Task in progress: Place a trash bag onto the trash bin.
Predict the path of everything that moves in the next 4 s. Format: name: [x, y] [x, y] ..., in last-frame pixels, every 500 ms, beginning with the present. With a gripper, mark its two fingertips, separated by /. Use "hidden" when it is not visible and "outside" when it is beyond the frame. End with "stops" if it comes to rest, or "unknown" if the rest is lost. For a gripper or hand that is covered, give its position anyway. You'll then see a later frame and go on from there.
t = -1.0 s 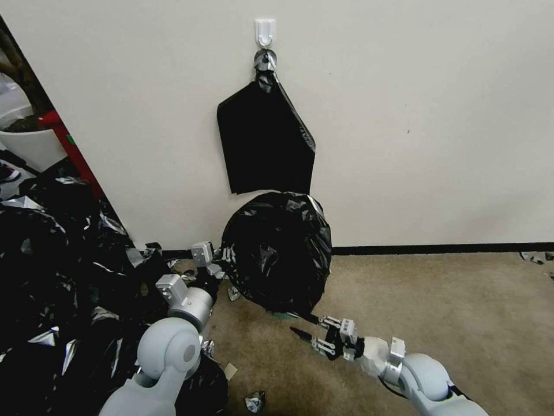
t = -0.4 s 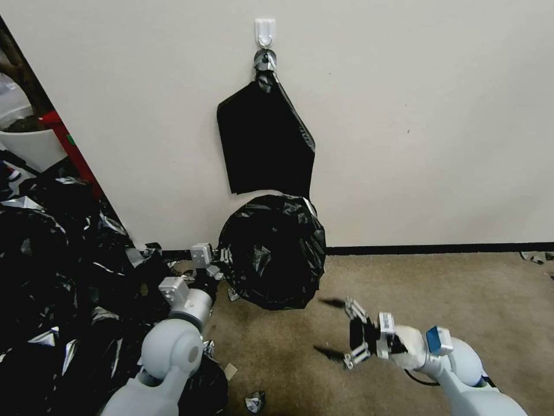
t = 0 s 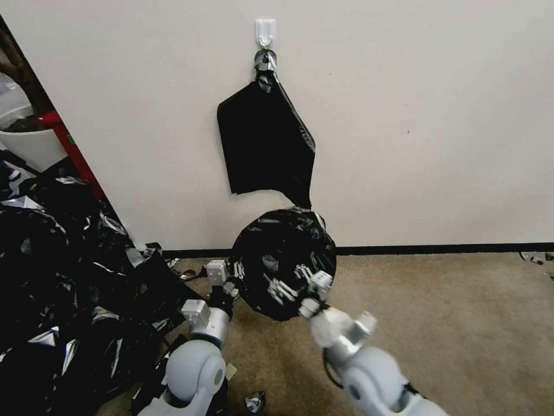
white and green trash bin: [284, 263] [289, 271] [294, 278] [300, 285] [305, 291] [304, 292] [287, 289] [279, 314] [277, 322]
black bin liner bag: [284, 263] [289, 273] [295, 282] [301, 290] [306, 297] [306, 298] [287, 289] [279, 306] [276, 313]
robot's left gripper: [241, 247]/[242, 247] [245, 253]/[245, 253] [253, 258]/[254, 258] [259, 262]/[260, 262] [262, 265]/[263, 265] [263, 263]/[263, 263] [244, 268]/[245, 268] [233, 303]/[234, 303] [220, 306]/[235, 299]
robot's right gripper: [281, 254]/[260, 267] [286, 258]/[286, 257] [293, 264]/[293, 264] [317, 261]/[317, 261] [299, 276]/[299, 276] [305, 273]/[305, 273] [290, 266]/[275, 270] [335, 214]/[290, 226] [333, 222]/[289, 233]

